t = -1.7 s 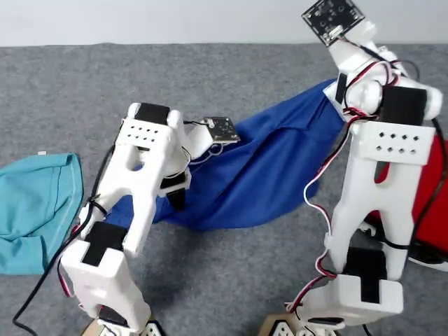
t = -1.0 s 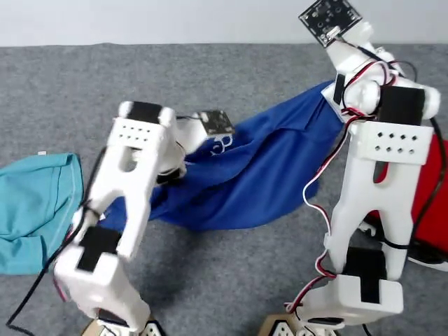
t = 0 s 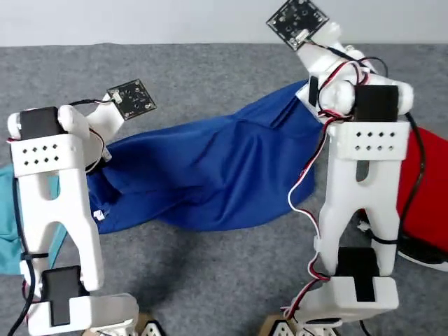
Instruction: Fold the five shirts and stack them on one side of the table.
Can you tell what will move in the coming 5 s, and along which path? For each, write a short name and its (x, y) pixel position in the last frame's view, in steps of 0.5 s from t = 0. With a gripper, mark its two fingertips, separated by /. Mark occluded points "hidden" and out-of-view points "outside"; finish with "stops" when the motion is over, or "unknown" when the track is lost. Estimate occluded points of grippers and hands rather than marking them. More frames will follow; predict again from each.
blue T-shirt: (214, 168) (214, 173) (214, 178) (214, 178) (215, 178) (216, 178) (216, 178) (220, 178) stops
left gripper: (102, 160)/(97, 153) (109, 167)/(101, 157) (116, 174)/(105, 162) (133, 183)/(120, 171) (139, 186)/(126, 174) (142, 188)/(131, 178) (139, 185)/(132, 177) (139, 191)/(128, 180) (138, 186)/(127, 175) (141, 187)/(131, 177) (143, 181)/(136, 175)
right gripper: (304, 92)/(309, 88) (296, 98)/(302, 94) (289, 104)/(295, 99) (289, 102)/(295, 98) (292, 106)/(298, 102) (291, 106)/(297, 102) (292, 108)/(298, 103) (302, 107)/(307, 103) stops

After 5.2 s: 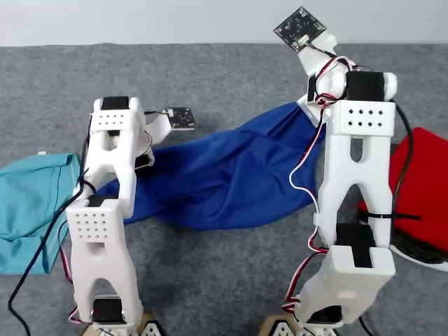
blue T-shirt: (222, 176) (216, 168) (224, 173) (225, 173) (224, 172) (223, 172) (220, 169) (215, 165) (214, 156) (215, 129) (218, 97)
left gripper: (143, 176)/(138, 172) (147, 143)/(141, 137) (154, 165)/(145, 156) (160, 158)/(153, 151) (157, 160)/(148, 152) (154, 158)/(146, 150) (151, 141)/(146, 136) (153, 116)/(149, 112) (163, 96)/(159, 92) (134, 78)/(130, 72) (96, 60)/(92, 53)
right gripper: (302, 106)/(308, 102) (302, 106)/(308, 102) (302, 106)/(308, 102) (302, 106)/(308, 102) (302, 106)/(308, 102) (302, 106)/(308, 102) (302, 106)/(308, 102) (302, 106)/(308, 102) (304, 105)/(309, 101) (335, 89)/(340, 84) (373, 68)/(379, 63)

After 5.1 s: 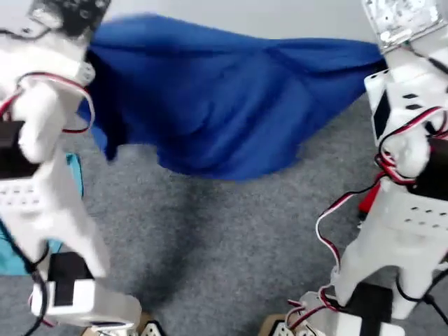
blue T-shirt: (218, 91) (208, 115) (197, 139) (209, 172) (215, 187) (217, 188) (213, 185) (204, 169) (208, 115) (239, 94) (231, 90)
left gripper: (88, 56)/(84, 49) (84, 84)/(80, 77) (81, 112)/(76, 105) (107, 173)/(102, 168) (126, 198)/(121, 193) (132, 199)/(127, 194) (129, 183)/(124, 178) (114, 132)/(109, 127) (79, 36)/(73, 31) (74, 22)/(68, 16) (54, 24)/(43, 17)
right gripper: (381, 64)/(387, 59) (370, 74)/(376, 68) (359, 84)/(365, 78) (331, 119)/(337, 114) (316, 135)/(321, 130) (315, 133)/(321, 129) (315, 132)/(321, 128) (323, 121)/(328, 117) (366, 73)/(373, 68) (396, 31)/(404, 26) (385, 19)/(394, 14)

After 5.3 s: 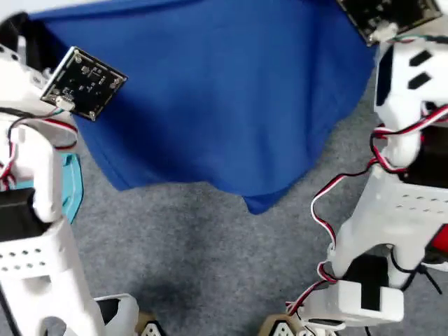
blue T-shirt: (221, 87) (227, 60) (227, 175) (190, 239) (188, 241) (186, 242) (186, 242) (186, 242) (182, 224) (197, 201) (217, 176)
left gripper: (38, 24)/(25, 17) (6, 28)/(0, 28) (3, 98)/(0, 99) (83, 147)/(76, 144) (62, 169)/(55, 167) (49, 183)/(42, 181) (50, 185)/(44, 183) (52, 188)/(46, 185) (41, 171)/(34, 168) (61, 140)/(54, 137) (91, 106)/(84, 104)
right gripper: (374, 14)/(384, 10) (430, 32)/(441, 28) (438, 91)/(447, 84) (342, 91)/(353, 84) (277, 111)/(290, 102) (222, 132)/(236, 123) (184, 147)/(199, 136) (178, 146)/(185, 141) (196, 109)/(202, 105) (235, 73)/(241, 69) (278, 39)/(283, 35)

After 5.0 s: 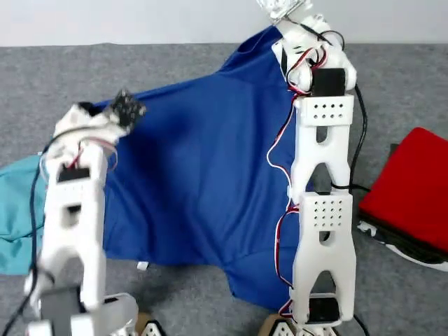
blue T-shirt: (217, 176) (216, 166) (216, 166) (218, 186) (216, 205) (217, 212) (217, 213) (217, 213) (217, 213) (221, 210) (223, 209)
left gripper: (91, 106)/(84, 104) (97, 86)/(89, 84) (103, 96)/(95, 92) (115, 158)/(111, 153) (104, 189)/(100, 184) (103, 204)/(97, 197) (101, 211)/(93, 196) (85, 202)/(78, 184) (110, 198)/(102, 177) (107, 203)/(100, 180) (114, 193)/(106, 173)
right gripper: (278, 39)/(283, 35) (277, 41)/(282, 36) (281, 49)/(287, 45) (293, 83)/(298, 78) (298, 144)/(304, 140) (296, 214)/(303, 210) (294, 224)/(305, 218) (291, 207)/(306, 199) (275, 179)/(291, 172) (278, 157)/(289, 152) (261, 157)/(274, 151)

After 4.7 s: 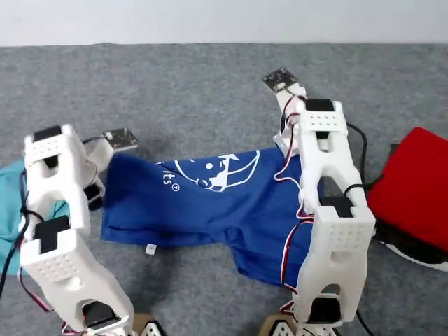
blue T-shirt: (223, 209) (223, 209) (223, 210) (223, 209) (223, 210) (220, 214) (218, 216) stops
left gripper: (99, 206)/(94, 182) (123, 185)/(115, 167) (112, 196)/(105, 182) (114, 190)/(108, 175) (133, 222)/(125, 208) (126, 227)/(118, 213) (121, 219)/(112, 206) (165, 218)/(158, 204) (251, 241)/(250, 222) (284, 263)/(288, 243) (291, 265)/(297, 248)
right gripper: (281, 150)/(291, 146) (247, 161)/(262, 155) (258, 157)/(270, 151) (248, 156)/(262, 149) (249, 153)/(263, 147) (254, 153)/(268, 147) (266, 150)/(280, 144) (316, 141)/(330, 135) (374, 147)/(387, 139) (377, 170)/(391, 161) (375, 176)/(389, 169)

